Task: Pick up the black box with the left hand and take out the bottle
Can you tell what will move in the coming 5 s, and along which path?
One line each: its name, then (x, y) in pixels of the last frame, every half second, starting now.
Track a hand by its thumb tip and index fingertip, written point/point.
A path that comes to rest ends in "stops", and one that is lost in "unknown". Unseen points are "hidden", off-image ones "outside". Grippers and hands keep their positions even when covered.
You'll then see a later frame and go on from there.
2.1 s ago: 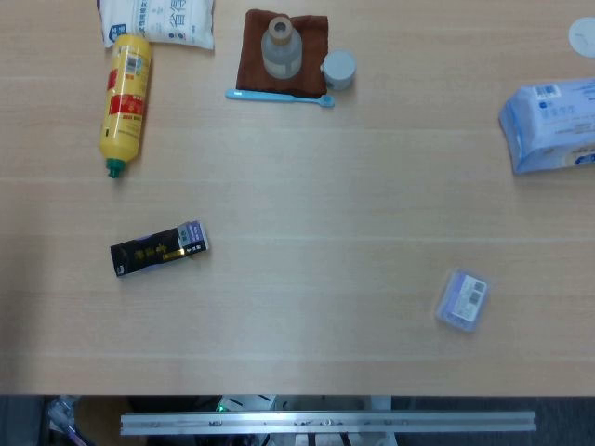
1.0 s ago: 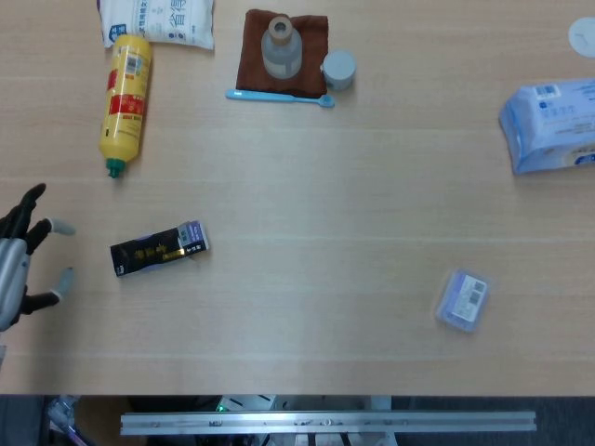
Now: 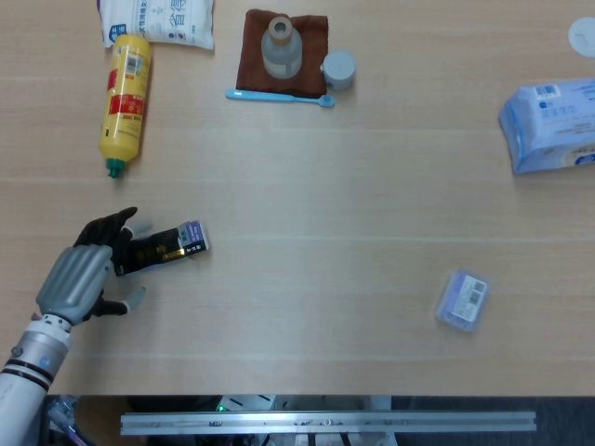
black cardboard box: (160, 248) (160, 248) (160, 248) (160, 248) (160, 247) (160, 249) (158, 251) (154, 250) (128, 230) (87, 176) (74, 171)
left robot hand: (143, 289)/(150, 225) (137, 283)/(141, 214) (128, 278)/(132, 210) (126, 273)/(130, 210) (127, 270)/(134, 218) (134, 272)/(144, 230) (137, 272)/(147, 234) (132, 266)/(141, 230) (100, 241)/(114, 205) (61, 190)/(81, 156) (56, 185)/(76, 153)

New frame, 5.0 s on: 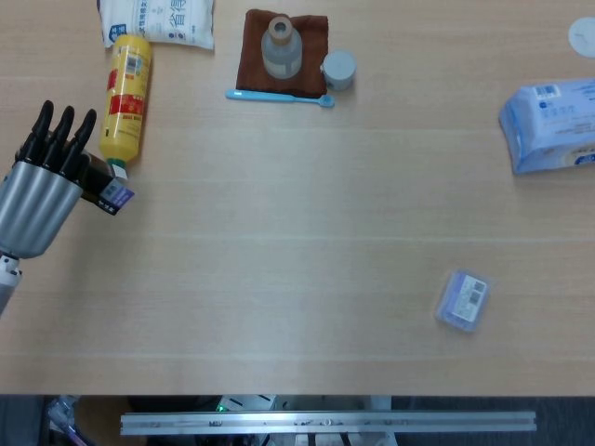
black cardboard box: (74, 171) (71, 161) (69, 156) (69, 154) (65, 149) (63, 152) (85, 197) (104, 254) (112, 269) stops
small black bottle with red cap: hidden hidden hidden hidden (127, 162) (202, 184) stops
left robot hand: (56, 185)/(76, 153) (56, 178)/(75, 147) (53, 173)/(72, 141) (52, 171)/(70, 139) (48, 167)/(65, 135) (45, 168)/(62, 138) (58, 212)/(66, 174) (82, 266)/(89, 230) (92, 281)/(93, 228) (84, 265)/(77, 200) (37, 210)/(28, 190)

